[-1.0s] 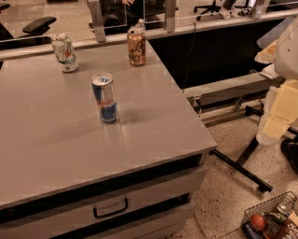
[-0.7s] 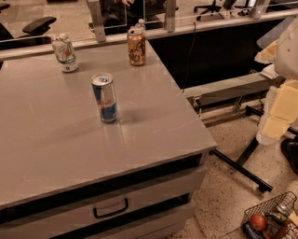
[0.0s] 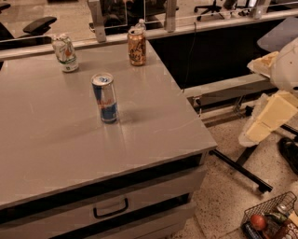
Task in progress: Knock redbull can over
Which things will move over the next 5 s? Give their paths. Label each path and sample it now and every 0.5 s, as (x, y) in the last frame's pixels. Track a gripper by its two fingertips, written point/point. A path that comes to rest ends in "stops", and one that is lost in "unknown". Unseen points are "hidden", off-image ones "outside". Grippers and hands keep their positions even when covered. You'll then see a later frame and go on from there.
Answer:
robot gripper with yellow padded fingers: (243, 143)/(249, 66) (213, 147)/(231, 73) (194, 145)/(216, 70) (179, 140)/(205, 67) (153, 135)/(189, 68) (127, 134)/(167, 72) (104, 134)/(146, 76) (87, 130)/(126, 79) (81, 117)/(107, 81) (88, 104)/(102, 83) (91, 101)/(99, 80)

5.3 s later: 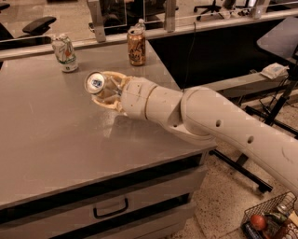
blue and silver Red Bull can: (102, 91) (103, 96) (103, 100) (105, 103) (108, 110) (111, 117) (115, 120) (101, 119) (80, 112) (54, 104) (34, 99)
robot gripper with yellow padded fingers: (93, 98)/(97, 77) (97, 106)/(97, 82) (100, 112)/(95, 87) (104, 116)/(94, 92) (110, 125)/(96, 101) (113, 134)/(97, 110) (116, 140)/(101, 114) (132, 137)/(88, 101) (142, 138)/(83, 91) (140, 136)/(81, 83) (129, 129)/(74, 58)

